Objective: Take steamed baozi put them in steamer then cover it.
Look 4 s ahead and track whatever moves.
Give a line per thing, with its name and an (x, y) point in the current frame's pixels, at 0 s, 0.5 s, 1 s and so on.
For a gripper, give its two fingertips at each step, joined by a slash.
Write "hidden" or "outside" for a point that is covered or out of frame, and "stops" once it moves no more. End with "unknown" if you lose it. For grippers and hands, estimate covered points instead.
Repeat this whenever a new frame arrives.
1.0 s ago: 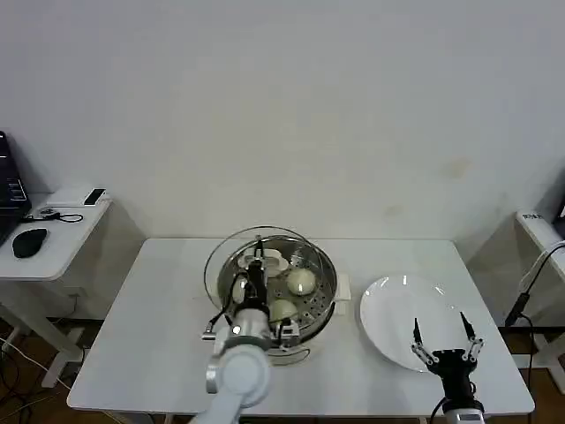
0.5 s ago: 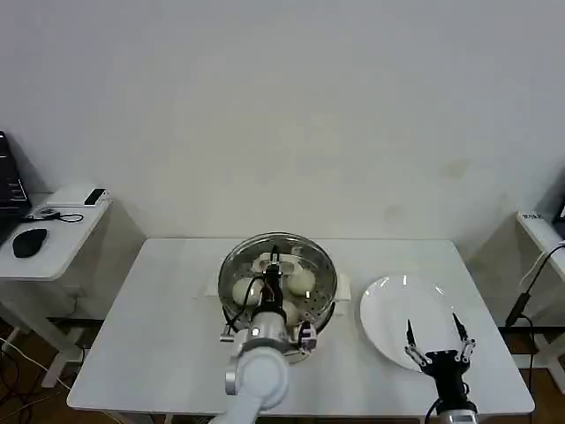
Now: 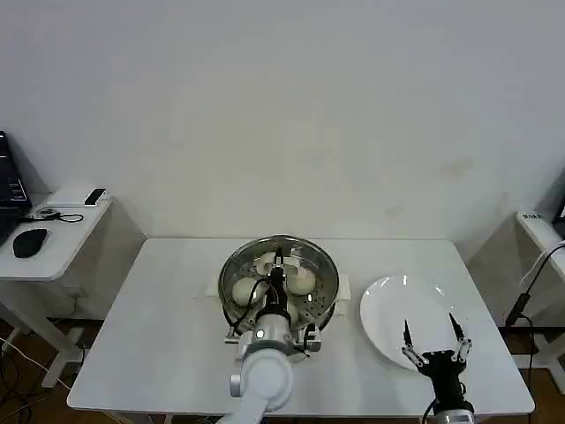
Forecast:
robot's left gripper: (286, 254)/(286, 254) (283, 253)/(283, 253) (286, 243)/(286, 266) (286, 244)/(287, 268) (278, 252)/(282, 276) (232, 258)/(254, 279) (163, 297)/(202, 303) (138, 328)/(177, 328) (130, 343)/(169, 342)
robot's right gripper: (410, 317)/(447, 311) (408, 318)/(445, 312) (406, 318)/(444, 312) (405, 320)/(442, 314) (402, 322)/(439, 316) (392, 329)/(428, 323) (382, 335)/(417, 327) (376, 341)/(409, 332) (368, 345)/(400, 336)

